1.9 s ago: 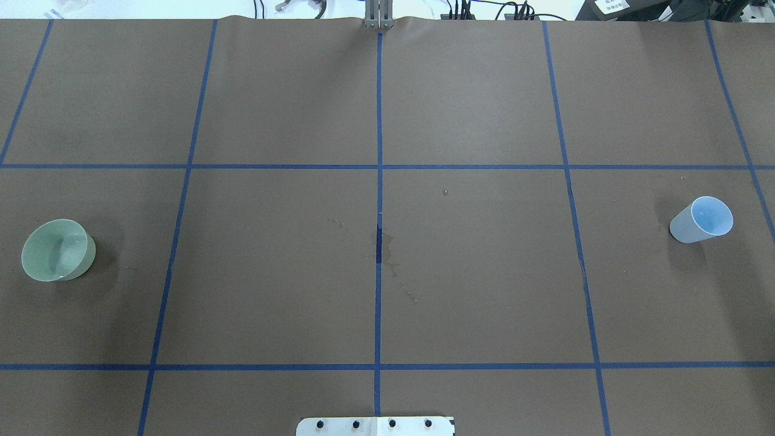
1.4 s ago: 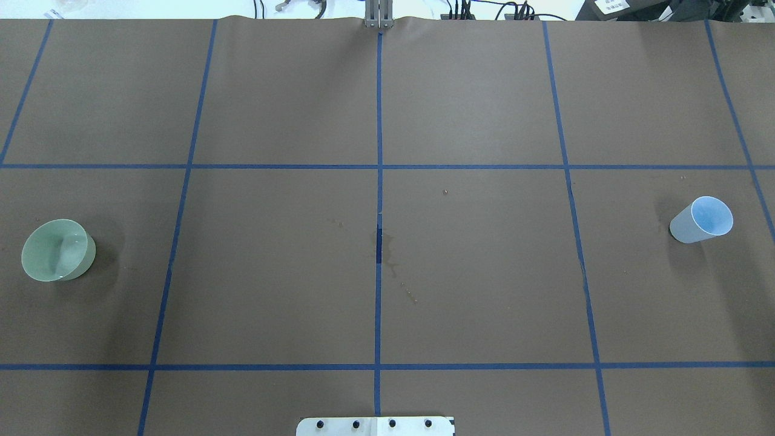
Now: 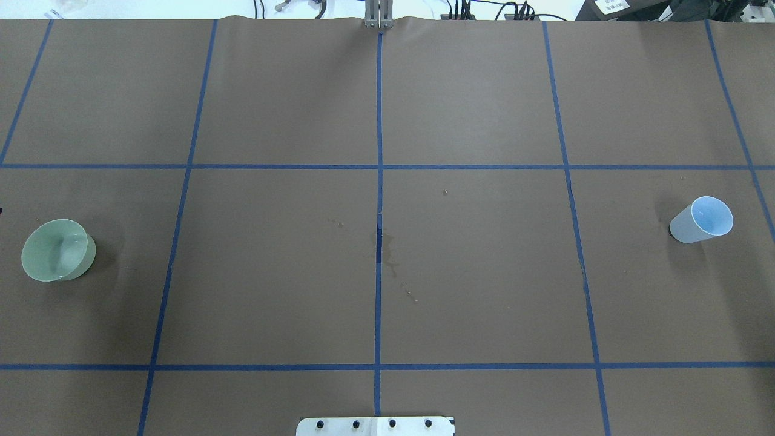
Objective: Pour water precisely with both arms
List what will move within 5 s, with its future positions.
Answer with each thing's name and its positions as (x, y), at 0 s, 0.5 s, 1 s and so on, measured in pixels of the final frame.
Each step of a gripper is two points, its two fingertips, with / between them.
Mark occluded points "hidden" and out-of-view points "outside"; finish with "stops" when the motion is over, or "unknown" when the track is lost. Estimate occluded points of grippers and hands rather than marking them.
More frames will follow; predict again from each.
pale green bowl: (58, 251) (58, 251) (58, 251) (60, 251) (85, 243) (140, 218) (253, 203) (351, 220) (378, 232) (388, 237) (388, 239)
robot's left gripper: outside (5, 245)/(46, 254) (10, 256)/(49, 264) (22, 259)/(51, 265) (52, 258)/(53, 258) (113, 215)/(114, 215) (230, 207)/(231, 207) (334, 228)/(335, 228) (354, 244)/(355, 244) stops

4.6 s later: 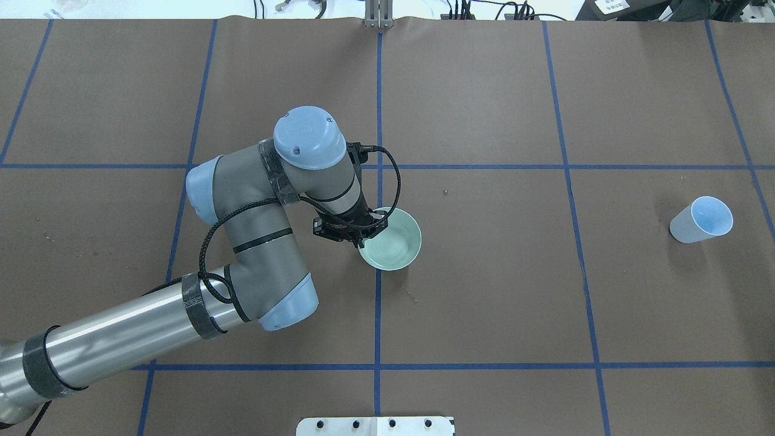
robot's left gripper: (359, 242)/(360, 242) (357, 242)/(359, 242) (340, 237)/(373, 234) (320, 220)/(367, 215) (299, 218)/(346, 212) (292, 212)/(339, 205) (288, 205)/(334, 198) (286, 204)/(333, 197) (284, 203)/(331, 196) stops
robot's right gripper: outside outside outside outside outside outside outside outside (727, 255)/(751, 230) (712, 250)/(738, 225) (706, 242)/(733, 218)

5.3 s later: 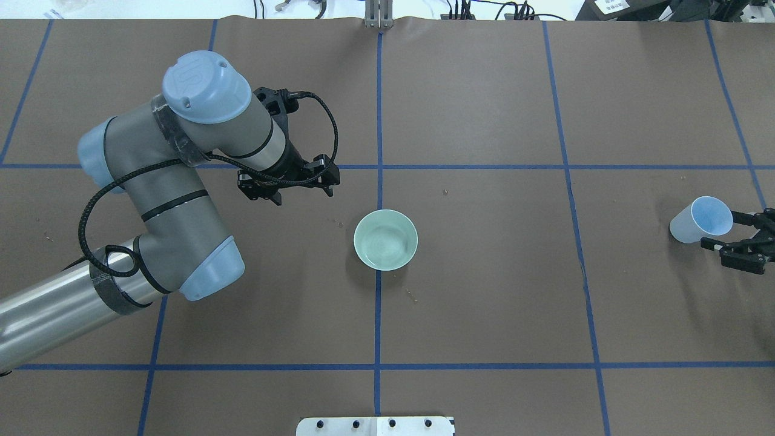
light blue cup: (701, 220) (701, 220) (699, 219) (699, 219) (699, 219) (699, 219) (698, 219) (691, 215) (666, 201) (613, 182) (548, 191)
robot's left gripper: (281, 198)/(328, 190) (277, 197)/(324, 189) (269, 198)/(316, 190) (264, 196)/(311, 188) (264, 196)/(311, 187) (264, 196)/(311, 187) (260, 196)/(308, 187) (259, 196)/(307, 187) (231, 187)/(279, 183) (175, 173)/(222, 176) (132, 161)/(179, 167)
robot's right gripper: (699, 240)/(726, 216) (691, 240)/(718, 217) (685, 236)/(712, 214) (687, 235)/(716, 213) (681, 232)/(709, 211) (680, 233)/(707, 212) (680, 231)/(703, 213) (678, 230)/(700, 212) (653, 217)/(675, 199) (604, 187)/(628, 170) (529, 205)/(553, 186)

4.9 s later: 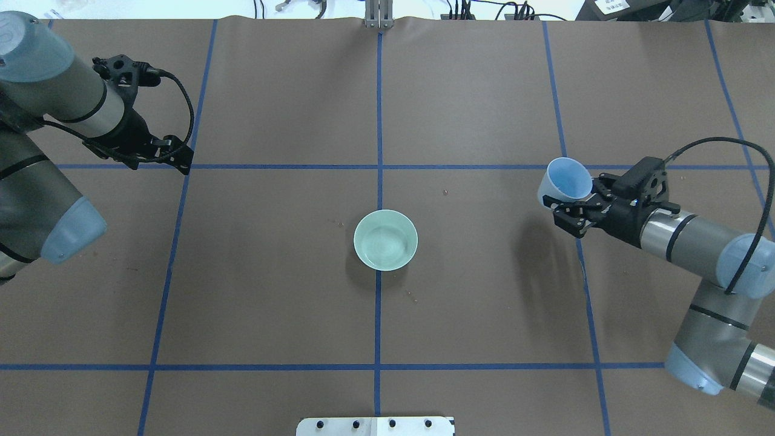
light blue cup: (564, 183) (498, 215) (438, 245) (431, 251) (427, 251) (425, 247) (424, 238) (425, 234) stops
robot's left gripper: (140, 164)/(187, 170) (116, 156)/(162, 161) (109, 153)/(155, 158) (106, 156)/(151, 162) (96, 161)/(139, 169) (84, 166)/(126, 173) (72, 156)/(114, 160) (67, 152)/(108, 155) stops
robot's right gripper: (552, 193)/(576, 175) (467, 239)/(493, 218) (426, 261)/(452, 237) (422, 269)/(448, 244) (419, 270)/(444, 243) (417, 265)/(441, 238) (420, 256)/(443, 227) (420, 254)/(441, 223) stops

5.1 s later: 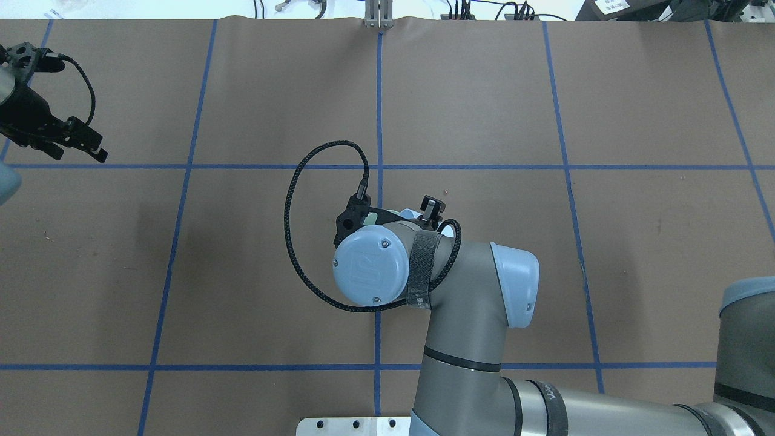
light blue cup: (423, 230) (421, 230) (420, 230) (420, 228) (420, 227) (424, 224) (465, 221) (539, 210) (619, 214) (698, 217) (725, 219)
robot's left gripper: (62, 155)/(103, 158) (62, 155)/(103, 158) (62, 156)/(103, 159) (63, 156)/(104, 159) (63, 155)/(104, 158) (63, 154)/(104, 157) (60, 151)/(102, 154) (58, 143)/(100, 147) (55, 135)/(97, 139) stops
robot's right gripper: (422, 251)/(436, 217) (422, 251)/(435, 217) (423, 251)/(435, 217) (420, 249)/(433, 215) (418, 246)/(434, 214) (418, 243)/(438, 213) (438, 240)/(464, 214) (527, 226)/(552, 204) (620, 217)/(645, 199) (685, 227)/(708, 211) (709, 235)/(732, 220)

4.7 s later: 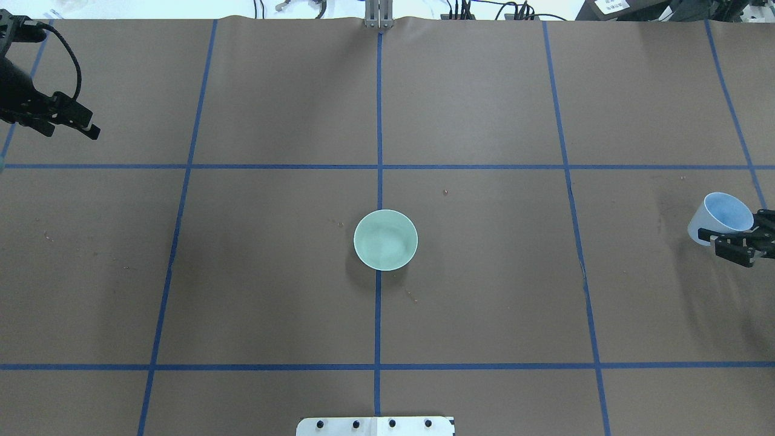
light blue cup: (721, 219) (729, 219) (728, 218) (713, 218) (697, 222) (690, 226) stops
robot's right gripper: (700, 231)/(722, 216) (715, 237)/(738, 221) (712, 228)/(735, 213) (690, 232)/(711, 215) (673, 236)/(692, 218) (672, 237)/(692, 219) (675, 244)/(701, 219) (696, 259)/(721, 233) (728, 269)/(753, 242) (765, 229)/outside (767, 181)/outside

